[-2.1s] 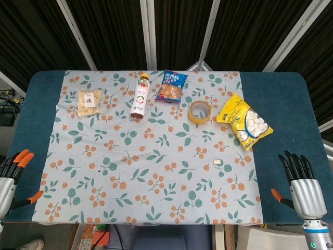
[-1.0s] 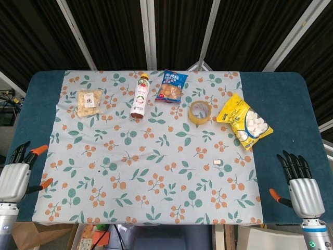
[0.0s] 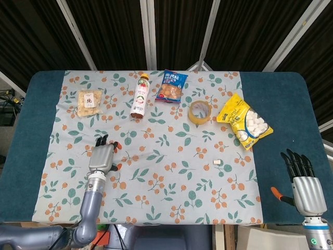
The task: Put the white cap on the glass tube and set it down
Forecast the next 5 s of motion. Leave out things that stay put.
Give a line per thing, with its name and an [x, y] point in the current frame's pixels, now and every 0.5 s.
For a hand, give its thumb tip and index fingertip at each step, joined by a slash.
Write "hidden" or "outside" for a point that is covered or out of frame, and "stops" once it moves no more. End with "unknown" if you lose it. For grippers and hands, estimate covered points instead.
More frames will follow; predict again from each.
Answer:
clear glass tube: [134, 158] [134, 158] [134, 158] [134, 158] [133, 158] [131, 152] [129, 143] [128, 136] [123, 128] stops
left robot hand: [121, 165]/[121, 148] [127, 165]/[127, 152] [129, 164]/[128, 155] [129, 164]/[128, 158] [129, 163]/[128, 158] [125, 157]/[125, 151] [123, 149]/[122, 142] [122, 142]/[122, 135] [116, 133]/[116, 126] stops
right robot hand: [272, 187]/[281, 153] [272, 187]/[282, 152] [272, 187]/[283, 152] [273, 187]/[283, 152] [272, 187]/[283, 152] [272, 187]/[283, 152] [270, 185]/[279, 151] [258, 178]/[263, 148] [238, 165]/[237, 147] [226, 168]/[223, 154] [224, 168]/[222, 156]

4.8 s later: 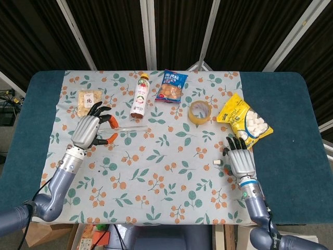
clear glass tube: [123, 130] [122, 129] [121, 129] [121, 129] [120, 129] [126, 130] [135, 131] [143, 132] [144, 130] [144, 124] [148, 127]
small white cap: [217, 162] [217, 162] [217, 162] [217, 162] [217, 162] [218, 152] [219, 138] [219, 124] hidden hidden hidden
left robot hand: [117, 133]/[117, 127] [116, 133]/[116, 127] [115, 133]/[116, 127] [115, 133]/[115, 126] [114, 133]/[114, 126] [121, 134]/[120, 127] [130, 135]/[130, 128] [138, 136]/[137, 130] [139, 134]/[138, 128] [139, 130]/[138, 123] [144, 131]/[142, 125]
right robot hand: [226, 169]/[224, 155] [221, 168]/[220, 157] [219, 166]/[219, 157] [219, 166]/[219, 159] [218, 165]/[218, 159] [220, 156]/[220, 150] [221, 142]/[222, 136] [221, 128]/[221, 121] [208, 124]/[204, 117] [194, 125]/[189, 118] [188, 122]/[184, 115]

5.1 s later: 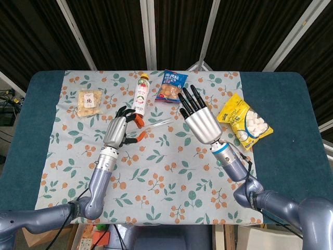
clear glass tube: [149, 127] [151, 127] [152, 128] [154, 128] [155, 129] [156, 129] stops
left robot hand: [145, 132]/[143, 125] [146, 132]/[145, 126] [147, 133]/[146, 127] [149, 134]/[147, 127] [150, 134]/[148, 128] [151, 134]/[150, 128] [152, 134]/[150, 128] stops
right robot hand: [187, 121]/[183, 115] [187, 121]/[183, 115] [186, 123]/[182, 116] [185, 124]/[181, 118] [183, 127]/[178, 120] [183, 126]/[180, 119] [184, 125]/[181, 119] [185, 126]/[181, 119] [184, 126]/[181, 120] [184, 127]/[181, 120] [187, 127]/[180, 114]

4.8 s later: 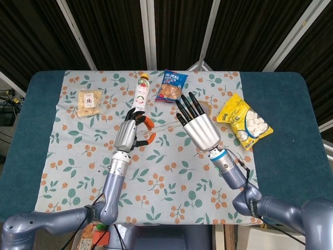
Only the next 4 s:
clear glass tube: [159, 129] [156, 132] [153, 137] [152, 146] [149, 155] [146, 158] [143, 161] stops
small white cap: hidden hidden [176, 128] [174, 137] [171, 146] [168, 150] [164, 154] stops
left robot hand: [155, 133]/[153, 127] [153, 136]/[152, 129] [152, 141]/[151, 134] [150, 149]/[150, 143] [148, 157]/[147, 151] [144, 161]/[143, 155] [139, 164]/[139, 156] [133, 163]/[132, 145] [111, 159]/[108, 128]
right robot hand: [185, 128]/[177, 115] [190, 127]/[183, 113] [197, 126]/[190, 111] [203, 125]/[195, 108] [204, 125]/[196, 108] [204, 127]/[196, 109] [204, 129]/[196, 111] [206, 132]/[197, 112] [228, 144]/[225, 116]

